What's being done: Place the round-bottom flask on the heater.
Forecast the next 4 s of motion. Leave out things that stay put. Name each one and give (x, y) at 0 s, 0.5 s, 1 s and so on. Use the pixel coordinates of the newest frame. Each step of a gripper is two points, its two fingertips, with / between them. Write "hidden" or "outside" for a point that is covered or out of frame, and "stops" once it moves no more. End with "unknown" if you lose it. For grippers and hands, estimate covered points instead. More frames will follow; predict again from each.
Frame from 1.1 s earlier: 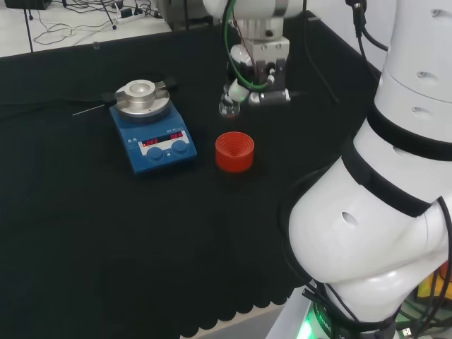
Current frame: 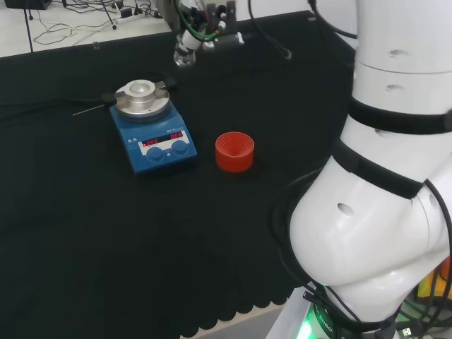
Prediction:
clear glass round-bottom flask: (184, 54) (155, 60) (136, 76) (136, 78) (136, 81) stops
robot gripper: (184, 48)/(181, 38) (155, 52)/(152, 42) (137, 69)/(133, 58) (136, 71)/(133, 61) (136, 74)/(132, 64) (137, 75)/(134, 64) (141, 74)/(136, 62) (141, 72)/(136, 58) (143, 70)/(137, 54)

